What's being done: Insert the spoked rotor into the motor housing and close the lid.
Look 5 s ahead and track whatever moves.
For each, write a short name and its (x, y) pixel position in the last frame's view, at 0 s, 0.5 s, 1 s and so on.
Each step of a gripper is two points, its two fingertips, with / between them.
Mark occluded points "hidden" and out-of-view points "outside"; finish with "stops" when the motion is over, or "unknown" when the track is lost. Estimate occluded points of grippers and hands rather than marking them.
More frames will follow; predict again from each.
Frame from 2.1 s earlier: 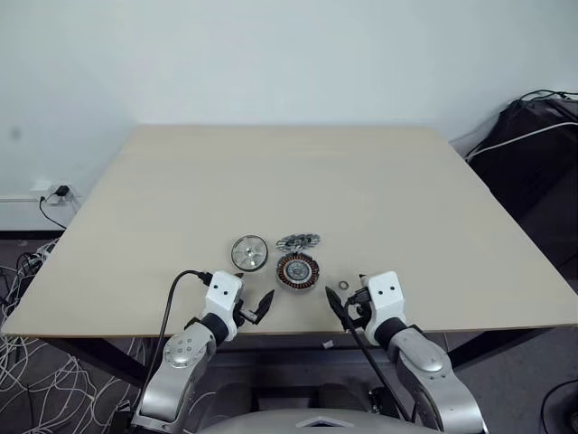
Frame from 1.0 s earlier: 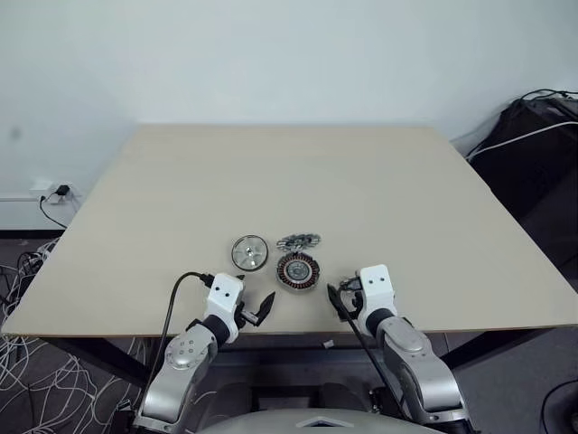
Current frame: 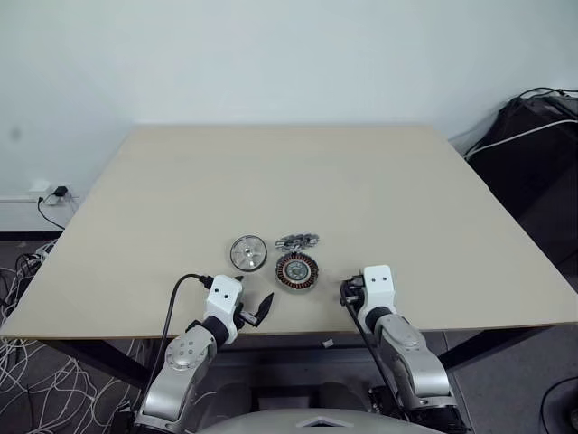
small metal ring: (343, 285) (323, 273) (298, 271) stops
left gripper: (243, 276)/(274, 292) (243, 276)/(274, 292) (243, 276)/(273, 292) (242, 278)/(272, 294) (240, 284)/(270, 300) (238, 285)/(268, 301) (235, 282)/(265, 297) (234, 269)/(254, 276) (234, 256)/(244, 254) (236, 249)/(239, 242) (241, 252)/(245, 243)
right gripper: (341, 287)/(347, 282) (320, 275)/(326, 271) (296, 274)/(301, 268) (291, 273)/(297, 267) (290, 271)/(296, 266) (289, 273)/(298, 266) (286, 269)/(295, 262) (296, 270)/(303, 265) (306, 270)/(311, 267) (312, 271)/(317, 270) (312, 273)/(316, 270)

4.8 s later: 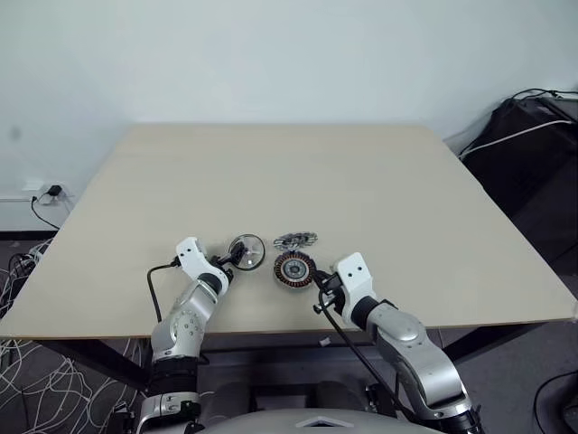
spoked metal rotor: (247, 252) (249, 252) (255, 251) (256, 250) (256, 250) (233, 241) (270, 242) (297, 263) (298, 270) (297, 267) (300, 265)
left gripper: (239, 250)/(242, 242) (245, 253)/(250, 243) (243, 248)/(246, 240) (251, 245)/(258, 234) (247, 250)/(250, 244) (223, 244)/(225, 238) (256, 246)/(259, 239) (283, 262)/(287, 256) (286, 268)/(291, 263) (285, 265)/(289, 260) (287, 262)/(292, 257)
right gripper: (312, 272)/(316, 270) (312, 273)/(316, 270) (311, 272)/(315, 270) (311, 272)/(315, 270) (311, 272)/(315, 270) (311, 274)/(315, 272) (317, 284)/(321, 282) (321, 286)/(325, 283) (317, 286)/(320, 284) (312, 283)/(316, 280) (311, 282)/(315, 280)

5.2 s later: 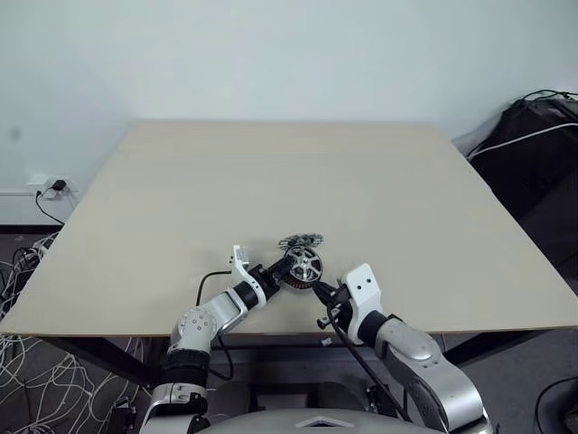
left gripper: (289, 262)/(294, 257) (289, 259)/(297, 241) (273, 259)/(286, 252) (263, 261)/(279, 260) (267, 267)/(272, 266) (273, 269)/(277, 269) (268, 269)/(273, 269) (269, 269)/(274, 270) (271, 270)/(275, 270) stops
right gripper: (311, 284)/(315, 281) (312, 280)/(317, 278) (313, 276)/(317, 274) (312, 269)/(317, 266) (298, 267)/(303, 262) (294, 268)/(299, 263) (301, 265)/(306, 259) (306, 273)/(308, 265) (303, 277)/(304, 267) (301, 280)/(303, 266) (303, 285)/(306, 265)

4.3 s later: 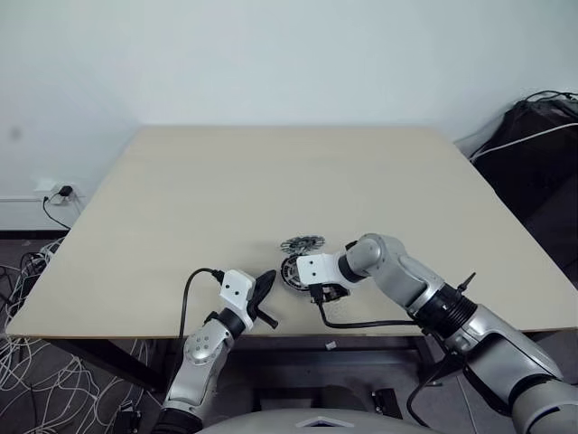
spoked metal rotor: (301, 272) (306, 273) (312, 274) (313, 275) (300, 274) (294, 273) stops
motor housing with copper coils: (301, 274) (306, 278) (310, 281) (312, 284) (301, 280) (294, 278) (290, 276) stops
gray motor lid: (303, 244) hidden hidden hidden hidden hidden hidden hidden (312, 255) (307, 256) (298, 257)
left gripper: (272, 270)/(276, 270) (274, 272)/(278, 272) (276, 274)/(280, 274) (278, 274)/(283, 275) (275, 275)/(280, 276) (276, 277)/(280, 278) (276, 279)/(281, 280) stops
right gripper: (301, 278)/(302, 267) (302, 283)/(305, 266) (303, 289)/(307, 265) (301, 292)/(307, 264) (284, 285)/(291, 265) (258, 269)/(262, 258) (238, 248)/(240, 243) (285, 253)/(288, 247) (332, 258)/(336, 250) (328, 260)/(332, 253) (310, 260)/(314, 255)

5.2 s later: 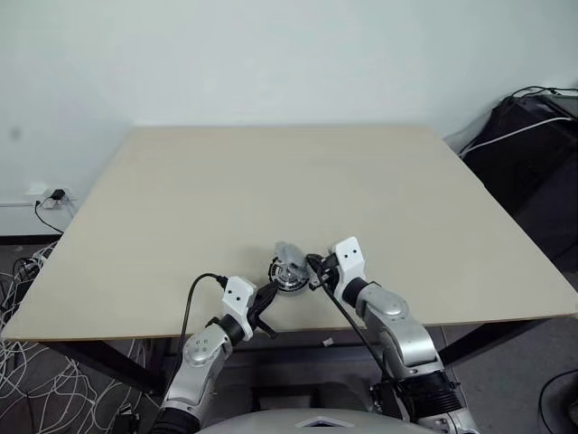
gray motor lid: (293, 259) (293, 263) (293, 266) (294, 269) (293, 270) (292, 272) stops
right gripper: (305, 259)/(309, 255) (311, 255)/(315, 250) (317, 250)/(320, 246) (315, 248)/(319, 244) (302, 260)/(310, 248) (289, 272)/(302, 252) (282, 279)/(296, 256) stops

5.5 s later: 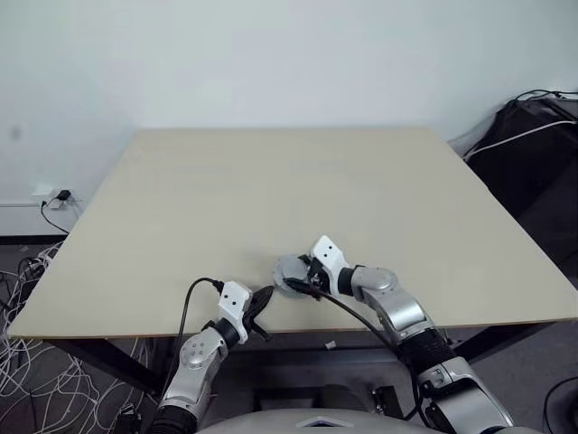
left gripper: (270, 286)/(275, 287) (271, 288)/(275, 288) (271, 287)/(275, 288) (272, 299)/(275, 299) (272, 287)/(276, 288) (272, 269)/(276, 270) (274, 272)/(277, 273) (276, 273)/(279, 274) (274, 271)/(278, 272) (274, 259)/(279, 260) (280, 245)/(284, 247)

